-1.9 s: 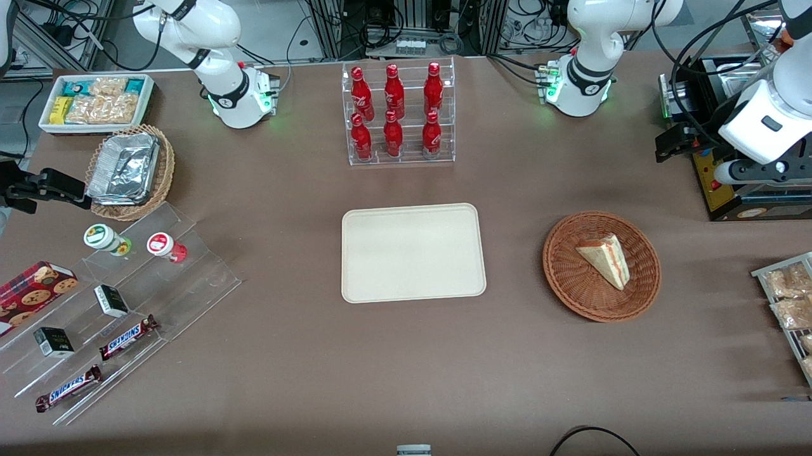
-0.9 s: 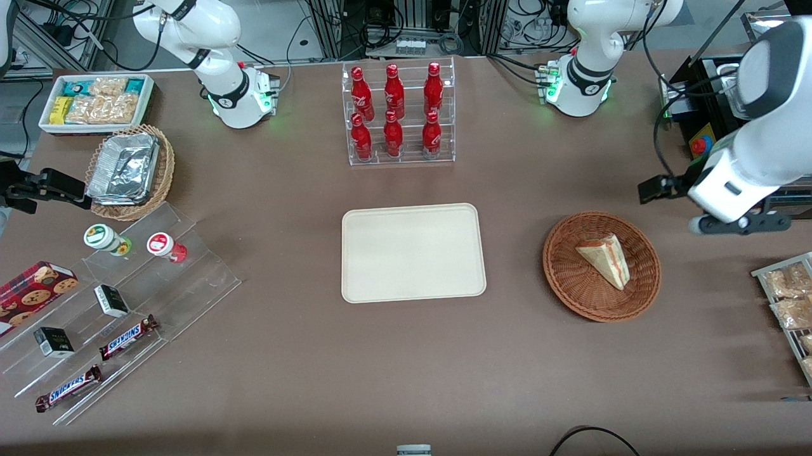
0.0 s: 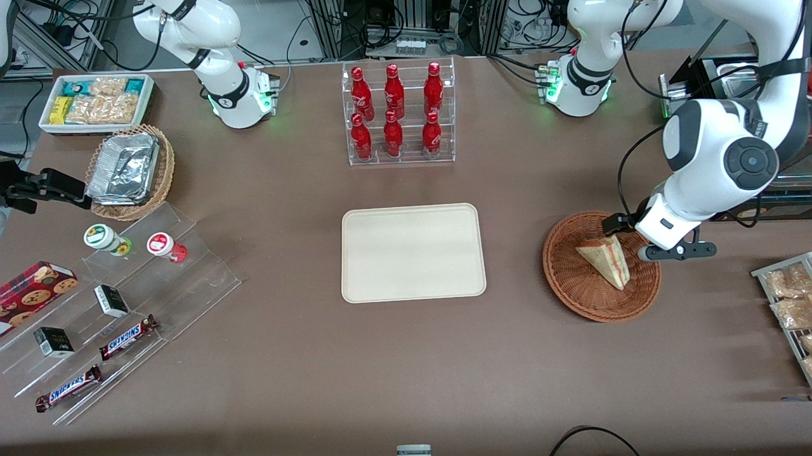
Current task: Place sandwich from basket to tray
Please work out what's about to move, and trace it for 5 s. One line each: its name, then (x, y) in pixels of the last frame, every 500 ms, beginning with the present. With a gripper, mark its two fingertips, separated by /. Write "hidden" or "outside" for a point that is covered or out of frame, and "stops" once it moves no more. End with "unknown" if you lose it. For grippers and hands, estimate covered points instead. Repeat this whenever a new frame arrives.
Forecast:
triangular sandwich: (606, 260) (606, 260) (606, 260) (606, 260) (606, 260) (606, 260) (610, 255) (597, 248) (541, 241) (469, 239) (427, 243)
gripper: (609, 233)/(648, 230) (616, 240)/(650, 228) (613, 244)/(640, 223) (602, 252)/(629, 232) (597, 259)/(623, 240) (594, 261)/(618, 242) (600, 252)/(611, 244) (603, 232)/(608, 229) (539, 222)/(545, 220) (464, 218)/(471, 218) (421, 221)/(427, 221)

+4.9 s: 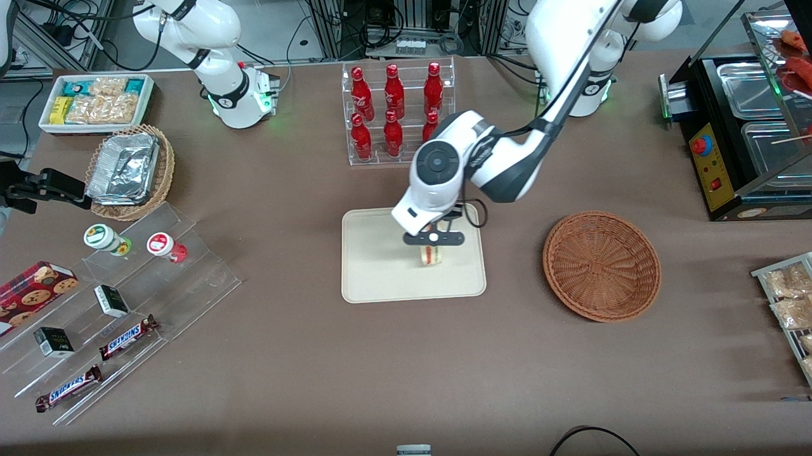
triangular sandwich: (430, 242) (410, 248) (409, 253) stops
gripper: (428, 221)/(434, 221) (403, 231)/(409, 231) (406, 238)/(412, 238) (410, 241)/(416, 241) (409, 242)/(415, 242) (407, 242)/(417, 242) (393, 243)/(426, 242) (390, 233)/(426, 232) (399, 214)/(439, 212) (421, 221)/(463, 218) (434, 226)/(477, 224)

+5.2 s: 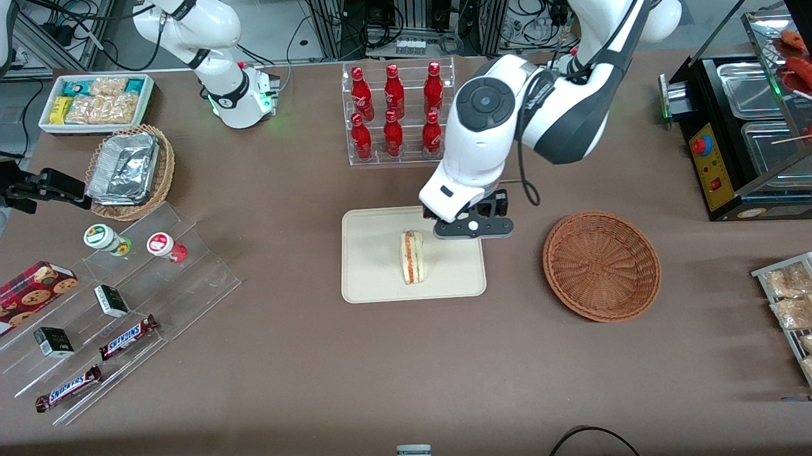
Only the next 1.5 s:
gripper: (439, 223)/(483, 221) (483, 225)/(528, 223) (560, 203)/(608, 205) (623, 172)/(673, 176)

